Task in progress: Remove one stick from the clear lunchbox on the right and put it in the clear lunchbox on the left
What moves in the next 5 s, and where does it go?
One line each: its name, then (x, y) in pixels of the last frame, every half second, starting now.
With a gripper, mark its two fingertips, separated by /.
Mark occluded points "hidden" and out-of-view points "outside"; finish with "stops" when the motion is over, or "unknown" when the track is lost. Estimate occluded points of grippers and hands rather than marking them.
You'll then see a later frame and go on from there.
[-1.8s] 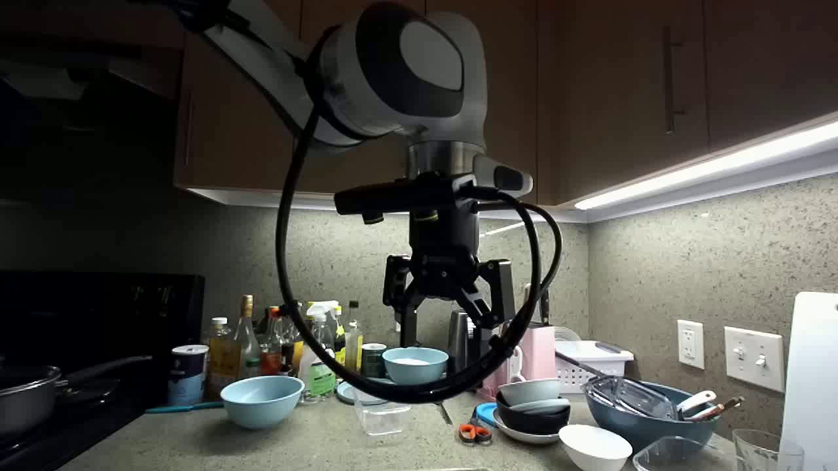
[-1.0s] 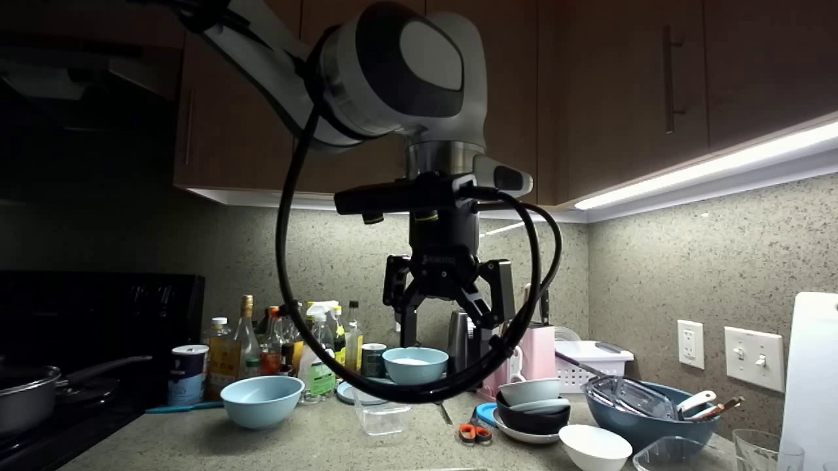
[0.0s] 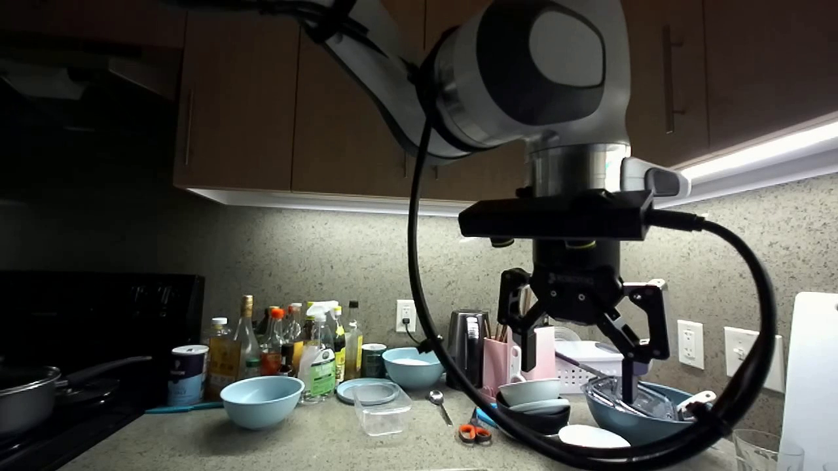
gripper: (625, 399)/(533, 372) (634, 401)/(541, 376) (677, 438)/(579, 414) (702, 450)/(604, 429) (682, 445)/(593, 423) (715, 447)/(628, 429) (740, 465)/(654, 453) (735, 469)/(651, 457) outside/(652, 470) outside outside

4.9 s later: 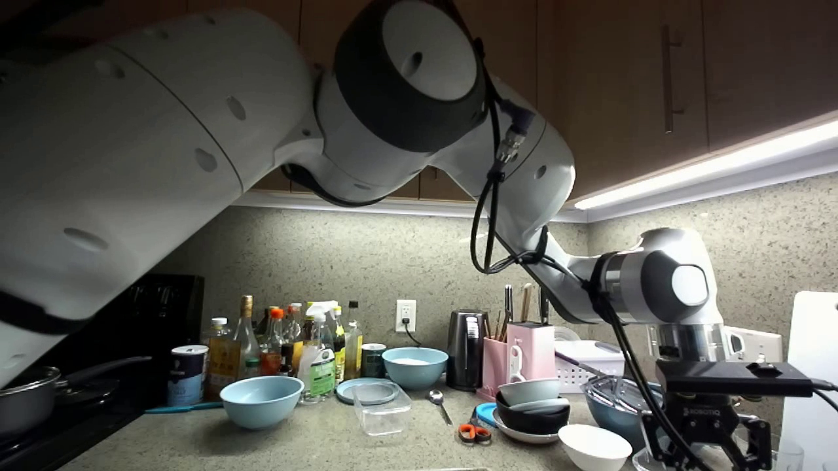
wooden stick: hidden hidden hidden hidden (706, 451) (680, 433) (629, 394) (560, 370) (497, 350) (491, 343) (448, 334)
gripper: outside outside outside outside (722, 457)/(717, 457) (695, 434)/(690, 434) (642, 384)/(637, 384) (577, 359)/(573, 360) (495, 345)/(492, 345) (496, 339)/(492, 340) (448, 321)/(445, 322)

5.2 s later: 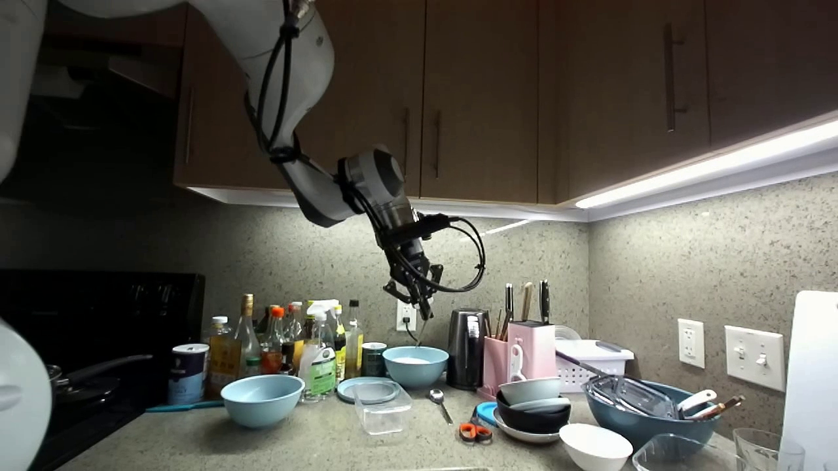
wooden stick: (423, 330) (407, 348) (408, 370) (415, 389) (418, 394) (414, 393) (409, 398) (403, 403) stops
gripper: (429, 319)/(427, 320) (420, 336)/(418, 337) (414, 366)/(412, 367) (427, 377)/(425, 378) (434, 381)/(432, 382) (428, 385)/(426, 386) (421, 398)/(419, 399) (425, 407)/(413, 413) (434, 388)/(408, 400) (446, 345)/(414, 359) (449, 323)/(416, 336)

